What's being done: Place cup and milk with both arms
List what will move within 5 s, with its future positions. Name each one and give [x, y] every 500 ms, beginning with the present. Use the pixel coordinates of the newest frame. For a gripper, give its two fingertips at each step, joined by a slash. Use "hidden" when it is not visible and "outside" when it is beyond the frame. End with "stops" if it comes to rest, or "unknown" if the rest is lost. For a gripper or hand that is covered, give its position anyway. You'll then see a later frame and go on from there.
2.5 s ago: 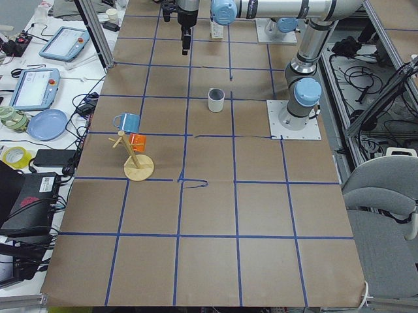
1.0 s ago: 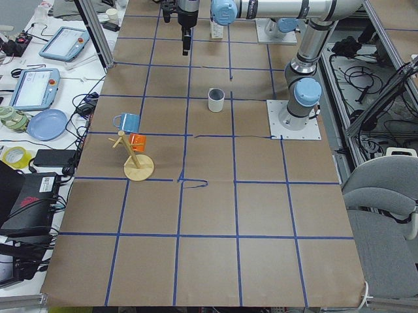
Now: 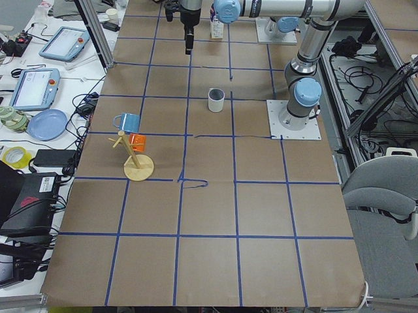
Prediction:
white cup: [216, 100] [216, 100] [216, 100] [216, 100] [216, 100] [214, 100] [209, 89] [206, 71] [206, 65] stops
left gripper: [188, 54]/[189, 49] [197, 72]/[198, 67] [207, 91]/[207, 85] [215, 107]/[215, 101] [217, 107]/[217, 102] [217, 105]/[216, 102] [212, 94]/[212, 90] [209, 75]/[210, 71] [209, 68]/[210, 64] [211, 65]/[211, 61] [205, 63]/[206, 58]

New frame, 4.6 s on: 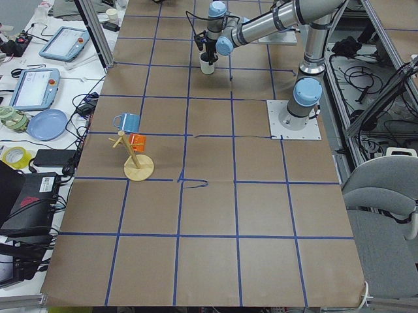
blue and white milk carton: [217, 21] [215, 19] [212, 20] [206, 28] [199, 37] [202, 39] [206, 41] [209, 42] stops
left gripper: [211, 65]/[212, 60] [203, 62]/[204, 57] [197, 60]/[198, 55] [194, 58]/[195, 53] [191, 56]/[192, 51] stops
right gripper: outside outside [212, 9]/[212, 5] [206, 18]/[206, 14] [199, 26]/[199, 22] [202, 28]/[202, 24] [205, 30]/[205, 25] [208, 32]/[208, 27] outside outside outside

